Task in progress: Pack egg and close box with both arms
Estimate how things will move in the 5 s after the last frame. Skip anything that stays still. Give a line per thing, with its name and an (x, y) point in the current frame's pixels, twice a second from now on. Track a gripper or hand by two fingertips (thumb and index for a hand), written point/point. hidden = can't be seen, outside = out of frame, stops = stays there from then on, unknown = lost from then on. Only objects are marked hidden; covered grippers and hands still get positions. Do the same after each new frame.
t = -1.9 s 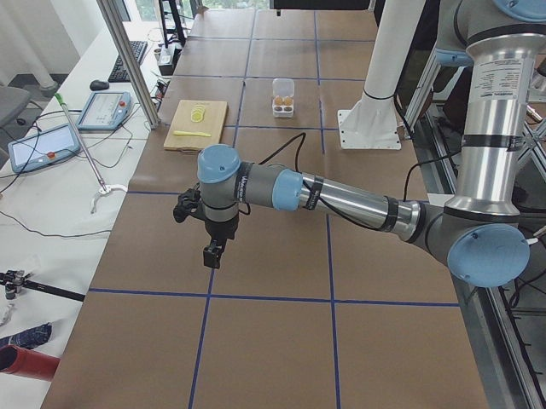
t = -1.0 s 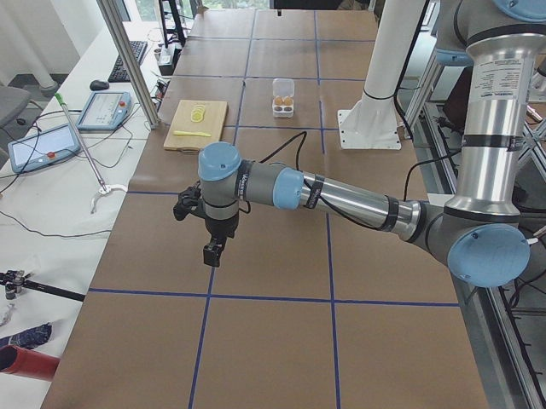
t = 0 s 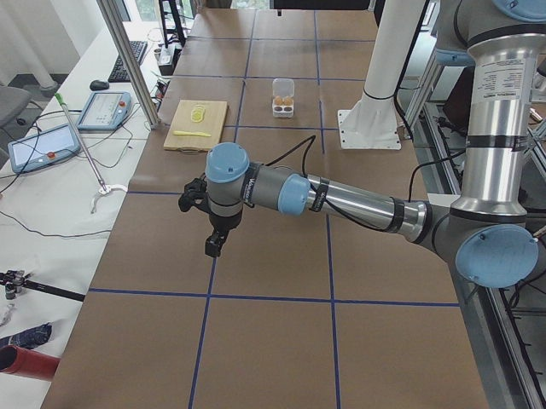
left gripper: (211, 256)/(214, 251) (224, 231)/(227, 226) (237, 207)/(240, 202) (250, 183)/(253, 178) (262, 179)/(267, 175) (269, 180)/(274, 175) (272, 182)/(277, 177) (275, 185)/(280, 180) (278, 186)/(283, 181) (283, 188)/(288, 183) (286, 189)/(291, 184)
hand on the left: outside outside outside (40, 53)/(41, 60) (78, 72)/(82, 77) (94, 79)/(100, 84) (96, 80)/(103, 84) stops
hand on the right: outside outside outside (75, 21)/(81, 26) outside outside outside (85, 45)/(90, 43) (108, 41)/(114, 37) (113, 50)/(119, 50) (122, 52)/(130, 50)

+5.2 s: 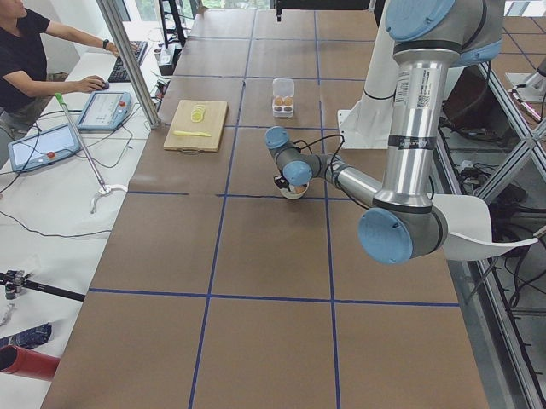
brown egg: (299, 187) (296, 187) (294, 186) (292, 184) (289, 181) (284, 172) (272, 150) (274, 130) (282, 110) (287, 101) (288, 103)
left gripper: (287, 190)/(293, 184) (291, 190)/(298, 184) (289, 188)/(299, 183) (286, 185)/(297, 181) (284, 182)/(294, 178) (278, 173)/(289, 169) (267, 151)/(277, 147) (268, 131)/(278, 127) (277, 112)/(286, 108) (281, 103)/(290, 100) (281, 104)/(291, 102)
hand on the left: (99, 80)/(106, 84) (101, 77)/(109, 80) (109, 79)/(116, 82) stops
hand on the right: (126, 52)/(136, 48) (115, 57)/(122, 56) (111, 66)/(121, 63) (112, 65)/(121, 63) (114, 61)/(122, 60) (114, 60)/(122, 59) (112, 66)/(122, 63) stops

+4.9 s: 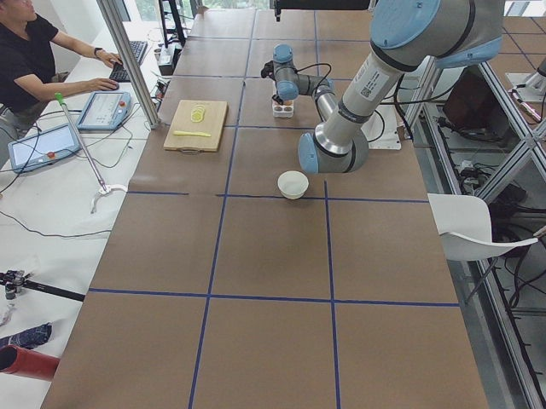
left gripper: (282, 104)/(291, 101) (281, 105)/(291, 103) (275, 108)/(284, 105) (267, 113)/(272, 109) (250, 125)/(255, 121) (230, 141)/(235, 136) (212, 159)/(216, 154) (200, 194)/(203, 188) (201, 227)/(204, 221) (206, 259)/(208, 253) (209, 277)/(211, 271)
right gripper: (277, 21)/(279, 20) (277, 21)/(279, 20) (274, 29)/(276, 27) (270, 40)/(272, 38) (272, 55)/(274, 52) (276, 71)/(278, 68) (277, 76)/(279, 73) (269, 47)/(271, 44) outside outside outside

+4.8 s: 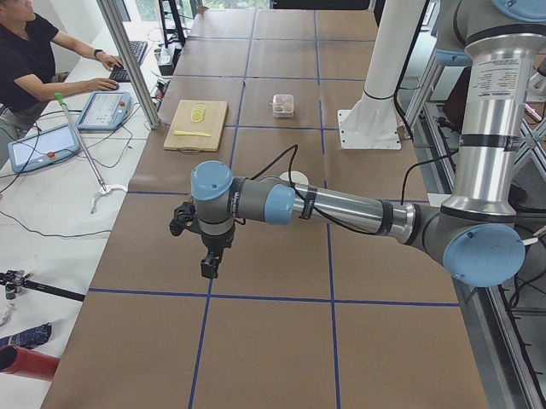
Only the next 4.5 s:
left gripper: (208, 278)/(211, 272) (210, 277)/(212, 271) (212, 276)/(215, 270) (217, 279)/(220, 273) (222, 280)/(225, 274) stops
hand on the right: (110, 69)/(123, 66) (110, 69)/(123, 66) (110, 69)/(123, 66) (110, 69)/(123, 66) (110, 69)/(122, 66) (109, 67)/(119, 63) (82, 45)/(86, 38) (56, 23)/(52, 14) (45, 14)/(38, 3) (45, 14)/(38, 3)

